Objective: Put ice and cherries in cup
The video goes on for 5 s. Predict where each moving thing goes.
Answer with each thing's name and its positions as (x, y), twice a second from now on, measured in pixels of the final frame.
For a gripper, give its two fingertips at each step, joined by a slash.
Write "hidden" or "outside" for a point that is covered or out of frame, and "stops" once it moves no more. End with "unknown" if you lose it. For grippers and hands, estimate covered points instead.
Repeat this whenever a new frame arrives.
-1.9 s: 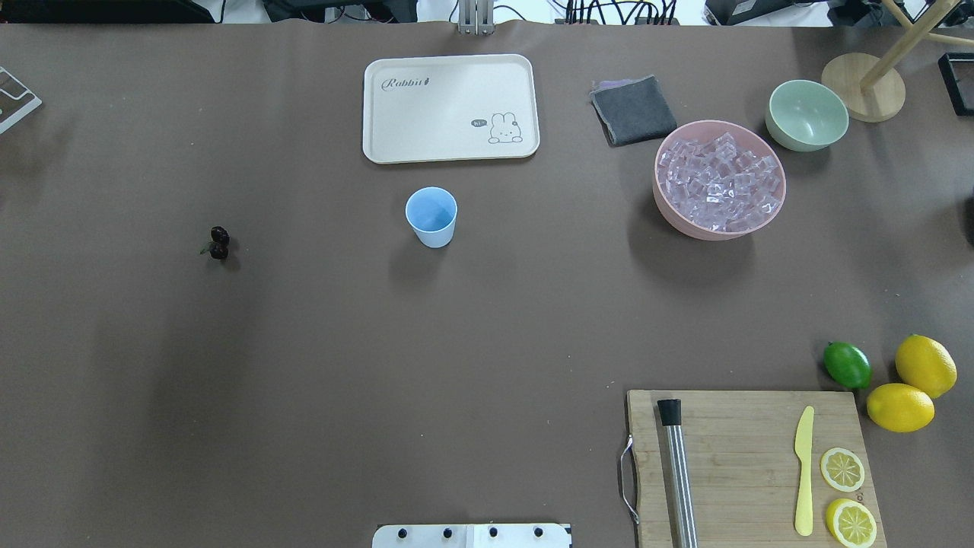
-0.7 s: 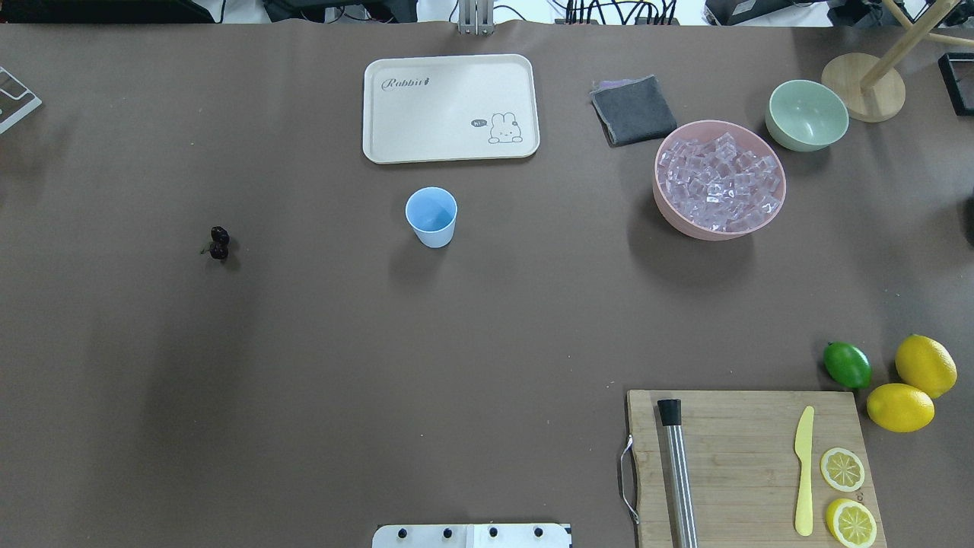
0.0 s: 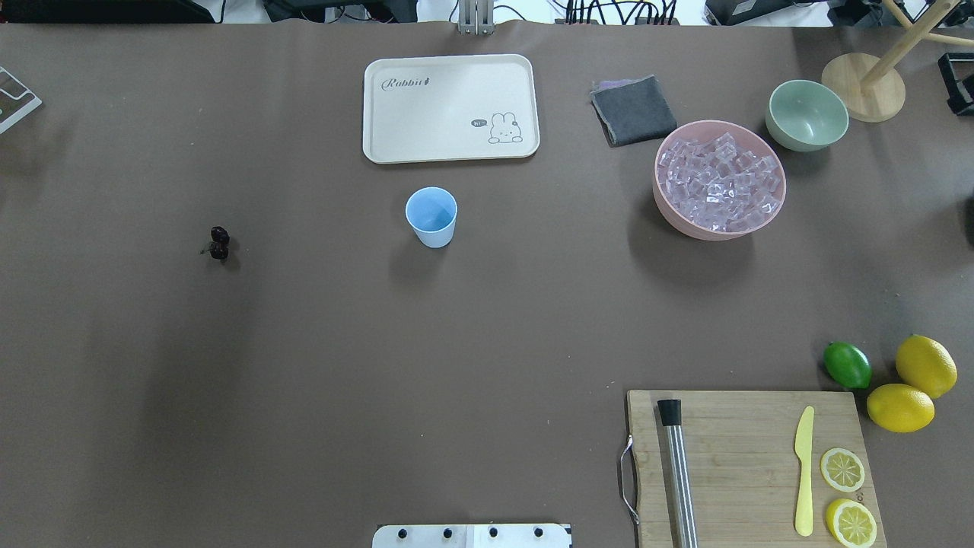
clear ice cube: (705, 195) (705, 195) (705, 195) (705, 195) (705, 195) (705, 195) (703, 198) (639, 169) (572, 139) (517, 136) (475, 163)
robot's right gripper: (907, 103)/(961, 86) (736, 120)/(786, 102) (681, 151)/(727, 137) (695, 181)/(730, 172) (700, 191)/(733, 183) (694, 200)/(724, 193) (699, 200)/(714, 197) (711, 172)/(726, 169) (628, 131)/(645, 129) (466, 144)/(483, 143) (431, 181)/(448, 181)

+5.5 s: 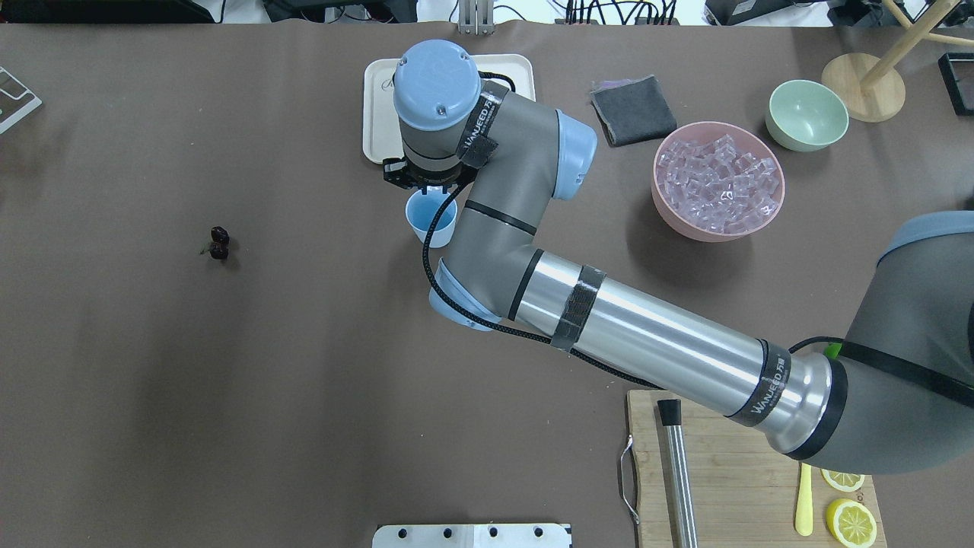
clear ice cube: (432, 190) hidden hidden (434, 228) stops
clear ice cube: (694, 207) (694, 207) (694, 207) hidden (694, 207) (694, 207) (694, 207) (694, 207) (694, 207) (694, 207) (687, 188)
robot's right gripper: (419, 197)/(436, 196) (425, 218)/(441, 217) (409, 206)/(452, 202) (485, 139)/(544, 136) (629, 159)/(681, 146) (673, 194)/(720, 177) (684, 204)/(726, 187) (682, 212)/(719, 196) (681, 214)/(710, 201) (687, 211)/(703, 204) (693, 191)/(709, 185)

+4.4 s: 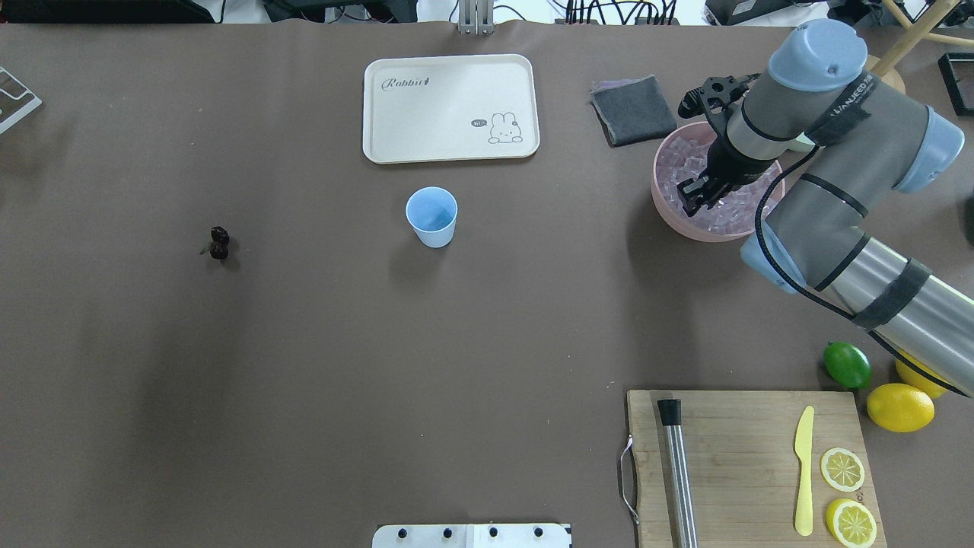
clear ice cube: (694, 207) (692, 198) (660, 155) (515, 146) (435, 181) (422, 202) (426, 213) (429, 222) stops
robot's right gripper: (687, 211)/(702, 205) (692, 200)/(707, 193) (653, 153)/(670, 148) (504, 147)/(524, 145) (412, 188)/(432, 187) (415, 201)/(434, 199) (425, 197)/(446, 194) (422, 162)/(474, 159) (559, 125)/(616, 117) (678, 129)/(730, 107) (693, 148)/(743, 123)

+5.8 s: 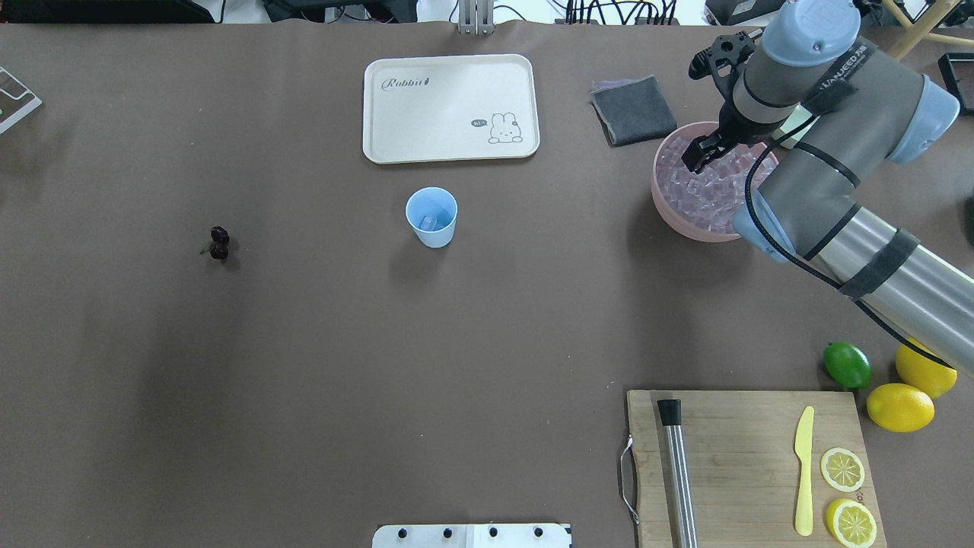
clear ice cube: (706, 160) (706, 160) (706, 160) (706, 160) (706, 160) (706, 160) (706, 160) (707, 159) (708, 156) (697, 146) (630, 139)
robot's right gripper: (696, 168)/(743, 143) (694, 175)/(736, 153) (697, 172)/(739, 148) (698, 169)/(736, 148) (703, 165)/(735, 147) (710, 158)/(744, 138) (708, 159)/(742, 138) (716, 153)/(734, 142) (720, 149)/(736, 139) (715, 138)/(733, 128) (634, 129)/(653, 124)

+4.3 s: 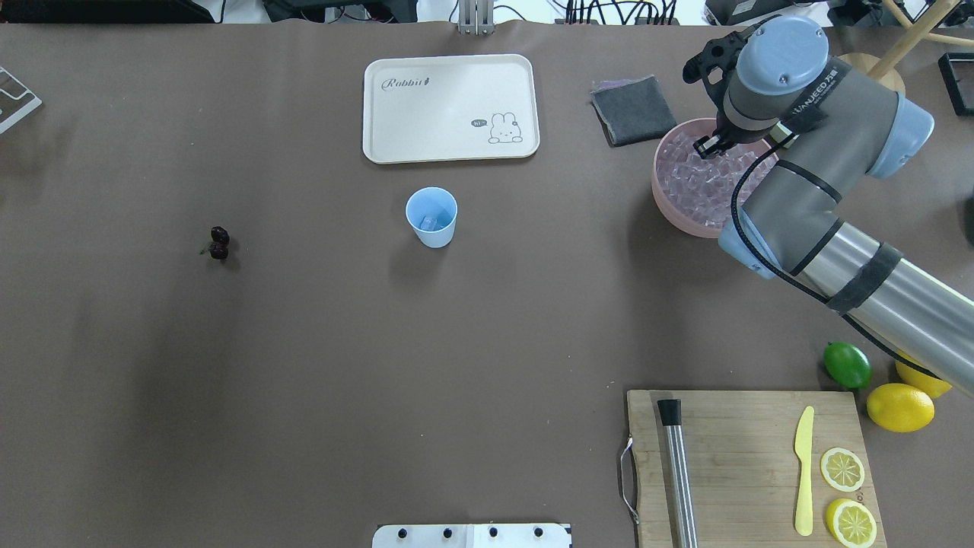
clear ice cube: (708, 155) (684, 136) (557, 146) (434, 176) (427, 186) (429, 207) (431, 219) stops
robot's left gripper: outside outside outside outside outside outside outside outside/(9, 106) (56, 102)/(108, 120) (158, 150)/(206, 165) (173, 177)/(223, 190)
robot's right gripper: (718, 143)/(735, 133) (690, 133)/(709, 125) (551, 137)/(571, 135) (426, 171)/(447, 169) (416, 181)/(436, 179) (417, 199)/(436, 197) (414, 195)/(463, 189) (542, 109)/(601, 102) (815, 75)/(867, 62) (970, 105)/outside (970, 134)/outside

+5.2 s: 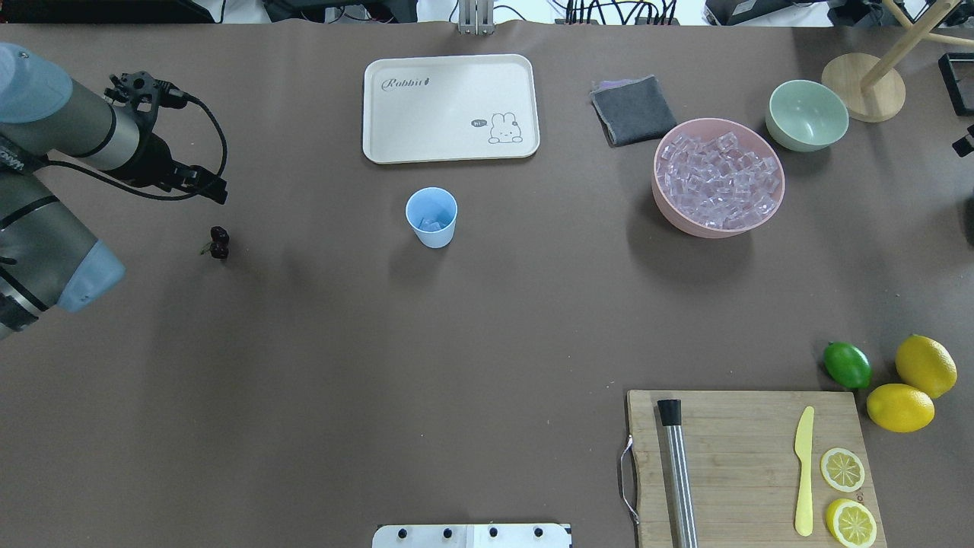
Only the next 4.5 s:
pair of dark cherries: (218, 244) (218, 244) (218, 244) (218, 245) (227, 245) (252, 238) (336, 189) (426, 172) (433, 184) (438, 208)
robot's left gripper: (172, 186)/(221, 198) (173, 206)/(223, 214) (193, 224)/(237, 231) (208, 236)/(239, 240) (224, 238)/(233, 239) (242, 227)/(250, 228) (331, 175)/(340, 176) (423, 156)/(431, 155) (426, 169)/(435, 168) (431, 190)/(441, 189)
robot's right gripper: (959, 149)/outside (966, 153)/outside outside outside outside outside outside stops

